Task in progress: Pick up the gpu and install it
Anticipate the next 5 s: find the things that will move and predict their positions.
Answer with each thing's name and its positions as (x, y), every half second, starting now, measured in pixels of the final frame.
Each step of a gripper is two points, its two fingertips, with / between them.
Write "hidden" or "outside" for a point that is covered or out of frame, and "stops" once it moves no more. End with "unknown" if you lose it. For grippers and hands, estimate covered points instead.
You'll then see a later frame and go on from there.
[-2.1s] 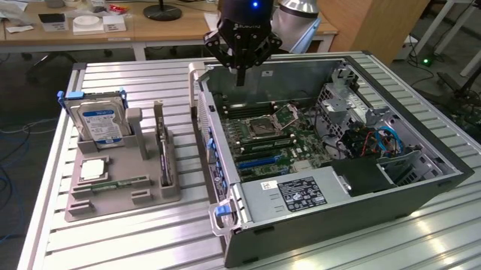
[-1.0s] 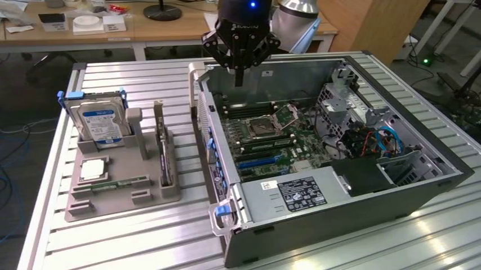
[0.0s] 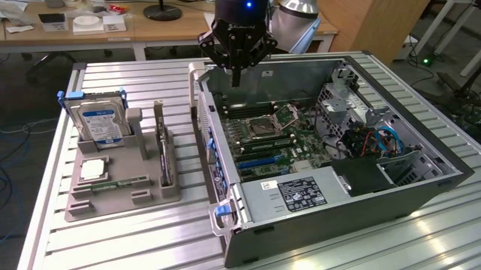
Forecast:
gripper: (234, 84)/(234, 84) (233, 84)/(232, 84) (232, 85)/(231, 85) (231, 85)/(230, 85) (230, 85)/(229, 85) (229, 85)/(228, 85) (228, 85)/(227, 85) stops

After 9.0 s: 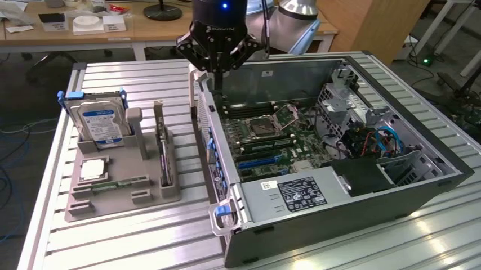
gripper: (217, 88)/(217, 88) (216, 88)/(216, 88) (215, 88)/(215, 88) (214, 88)/(214, 88) (213, 89)/(213, 89) (212, 89)/(212, 89) (211, 89)/(211, 89) (210, 89)/(210, 89) stops

